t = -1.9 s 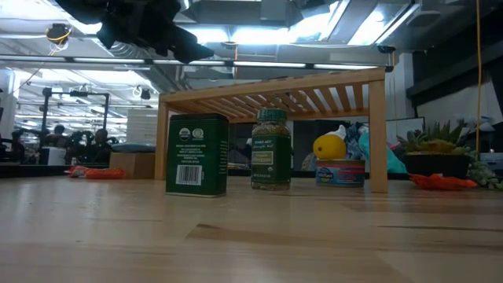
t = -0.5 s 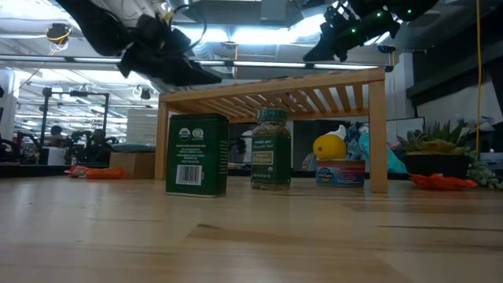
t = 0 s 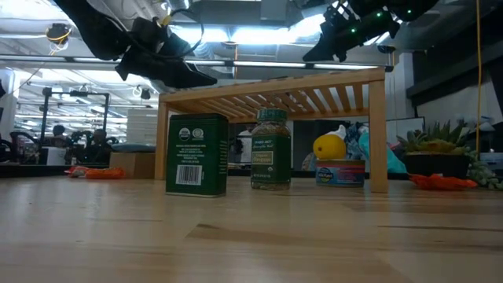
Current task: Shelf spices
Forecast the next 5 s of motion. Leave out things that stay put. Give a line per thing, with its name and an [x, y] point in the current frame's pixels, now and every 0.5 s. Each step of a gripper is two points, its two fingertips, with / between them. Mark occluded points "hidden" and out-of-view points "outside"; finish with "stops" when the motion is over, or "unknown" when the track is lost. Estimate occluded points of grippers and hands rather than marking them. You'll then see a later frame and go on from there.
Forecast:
corked glass jar with yellow label: hidden hidden hidden hidden hidden hidden hidden hidden hidden [271, 35] [283, 60]
robot's left gripper: [218, 81]/[214, 83] [218, 81]/[214, 84] [218, 81]/[214, 84] [218, 83]/[213, 86] [217, 85]/[213, 88] [217, 85]/[213, 88] [217, 85]/[212, 89] [217, 86]/[212, 90] [217, 86]/[212, 89] [216, 90]/[211, 90] [214, 93]/[209, 89]
robot's right gripper: [302, 58]/[303, 59] [308, 73]/[310, 74] [304, 78]/[310, 83] [298, 82]/[304, 86] [290, 106]/[297, 108] [291, 107]/[296, 108] [289, 105]/[293, 108] [286, 95]/[290, 100] [275, 80]/[276, 87] [265, 39]/[266, 54] [293, 42]/[293, 62]

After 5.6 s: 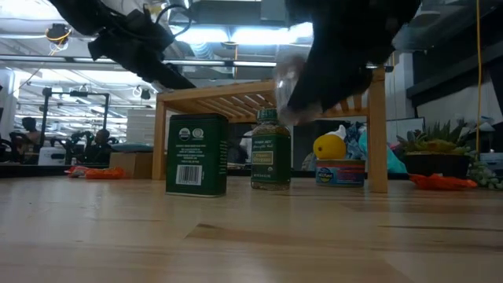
corked glass jar with yellow label: [297, 90] [285, 124] [273, 158] [271, 166] [270, 165] [252, 170] [248, 169] stops
robot's left gripper: [195, 89]/[182, 83] [190, 92]/[175, 85] stops
robot's right gripper: [294, 110]/[300, 121] [274, 164]/[284, 168] [257, 195]/[272, 195] [247, 192]/[271, 194] [246, 192]/[270, 200] [215, 147]/[241, 188] [197, 144]/[234, 173] [194, 131]/[234, 157] [220, 86]/[248, 125] [233, 107]/[255, 143] [245, 145]/[263, 172]

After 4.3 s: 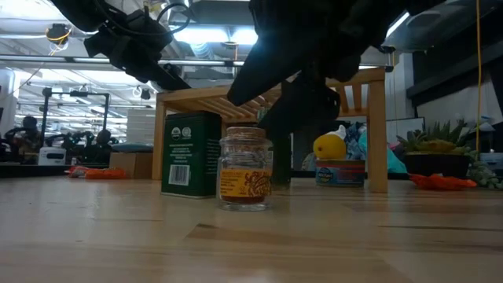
green pepper tin: [192, 154] [192, 154] [192, 154] [192, 154] [192, 154] [192, 154] [192, 154] [192, 154] [181, 154] stops
corked glass jar with yellow label: [245, 169] [245, 169] [245, 169] [245, 169] [244, 169] [244, 169] [237, 167] [241, 165] [233, 167] [237, 160] [237, 162]
robot's right gripper: [231, 102]/[254, 141] [249, 148]/[265, 174] [244, 144]/[262, 172] [227, 125]/[249, 161] [228, 126]/[249, 161] [231, 135]/[244, 154] [226, 134]/[241, 149] [230, 136]/[249, 149] [222, 145]/[243, 157] [230, 135]/[250, 149] [228, 138]/[249, 152]

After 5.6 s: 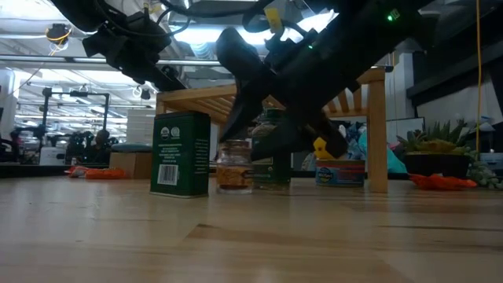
green pepper tin: [181, 154] [181, 154] [181, 154] [181, 154] [181, 154] [181, 154] [181, 154] [181, 154] [180, 154] [177, 154] [168, 153]
corked glass jar with yellow label: [234, 167] [231, 167] [229, 167] [228, 167] [223, 167] [225, 167] [225, 167] [224, 167] [222, 167] [216, 167] [215, 167]
robot's right gripper: [221, 140]/[248, 158] [218, 150]/[246, 166] [219, 150]/[247, 165] [214, 150]/[242, 166] [211, 152]/[238, 168] [213, 146]/[239, 160] [213, 146]/[239, 160] [212, 148]/[238, 163] [211, 149]/[238, 165] [201, 146]/[234, 168] [188, 136]/[235, 168]

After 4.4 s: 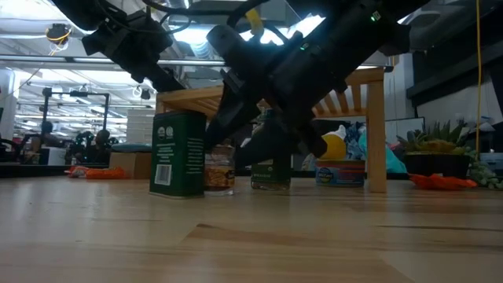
green pepper tin: [178, 154] [170, 153] [166, 153] stops
robot's left gripper: [187, 97]/[169, 84] [187, 97]/[169, 84] [187, 97]/[169, 84] [187, 97]/[169, 84] [188, 96]/[168, 87] [195, 81]/[169, 61] [177, 20]/outside [241, 29]/[245, 37] [244, 70]/[245, 68] [261, 85]/[260, 82] [267, 85]/[265, 81]
robot's right gripper: [203, 147]/[232, 166] [190, 138]/[238, 170] [188, 105]/[227, 136] [167, 48]/[202, 90] outside/[193, 0] outside outside outside outside outside outside

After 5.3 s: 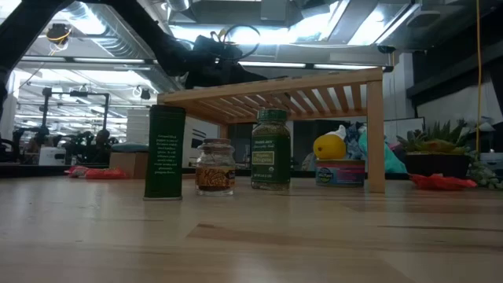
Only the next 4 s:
dark-lidded spice bottle: hidden hidden hidden [279, 86] [275, 79] [268, 64] [233, 44] [198, 64] [163, 110]
robot's left gripper: [272, 83]/[269, 80] [274, 87]/[270, 83] [279, 90]/[276, 88] [279, 90]/[276, 89] [276, 90]/[275, 90] [265, 65]/[265, 63] [230, 38]/[227, 35] [188, 64]/[186, 62] [156, 109]/[156, 106]
robot's right gripper: outside outside [302, 7]/[321, 11] [291, 43]/[310, 44] [297, 58]/[315, 56] [325, 76]/[344, 72] [326, 77]/[345, 72] [327, 79]/[345, 74] [327, 80]/[345, 77]

